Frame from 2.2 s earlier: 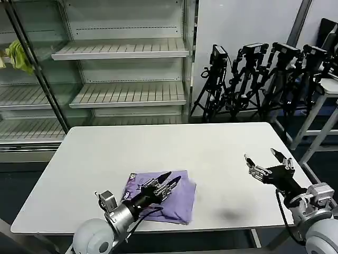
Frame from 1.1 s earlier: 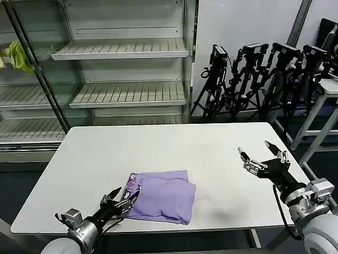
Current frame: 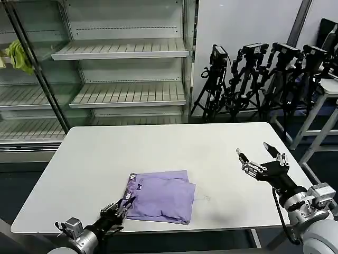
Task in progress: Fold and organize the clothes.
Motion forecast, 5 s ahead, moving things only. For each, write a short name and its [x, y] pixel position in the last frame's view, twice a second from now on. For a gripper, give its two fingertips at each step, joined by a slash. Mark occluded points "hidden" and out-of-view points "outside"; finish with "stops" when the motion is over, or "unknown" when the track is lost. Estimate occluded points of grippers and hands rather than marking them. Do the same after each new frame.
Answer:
folded purple shirt: [160, 197] [153, 197] [127, 194] [85, 182] [72, 173] [102, 182] [126, 187] [139, 189] [143, 191] stops
robot's left gripper: [129, 195]/[132, 196] [126, 194]/[129, 195] [96, 188]/[99, 188] [49, 163]/[52, 163] [52, 142]/[55, 143] [122, 172]/[124, 173] [155, 182]/[157, 183] [159, 172]/[176, 178] [145, 163]/[163, 169] [108, 160]/[128, 163] [93, 163]/[113, 165]
robot's right gripper: [241, 148]/[263, 143] [240, 149]/[262, 144] [238, 147]/[260, 142] [239, 145]/[261, 140] [242, 146]/[265, 142] [245, 151]/[268, 148] [242, 156]/[264, 153] [240, 159]/[261, 155] [228, 161]/[249, 157] [188, 175]/[206, 171] [171, 194]/[189, 189]

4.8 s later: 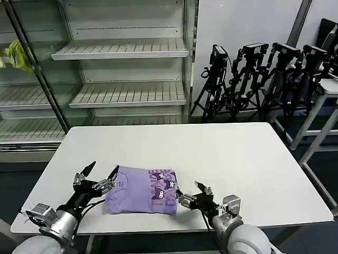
folded purple shirt: [143, 191] [143, 191] [143, 191] [143, 191] [144, 191] [156, 190] [177, 188] [183, 187] stops
robot's left gripper: [96, 161]/[116, 164] [89, 163]/[110, 166] [87, 164]/[108, 167] [89, 164]/[109, 167] [88, 164]/[108, 166] [92, 163]/[112, 166] [98, 161]/[118, 164] [100, 161]/[120, 164] [98, 156]/[118, 159] [84, 136]/[107, 141] [83, 125]/[108, 134]
robot's right gripper: [176, 187]/[194, 182] [167, 197]/[184, 192] [164, 198]/[181, 194] [171, 195]/[171, 195] [173, 194]/[173, 194] [185, 189]/[185, 189] [208, 184]/[208, 184] [208, 182]/[226, 179] [216, 178]/[235, 174] [243, 145]/[268, 140] [272, 128]/[302, 121]

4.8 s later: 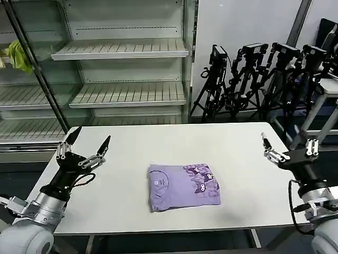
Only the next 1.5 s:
robot's right gripper: [266, 133]/[294, 126] [276, 126]/[308, 118] [275, 125]/[307, 117] [273, 124]/[304, 117]

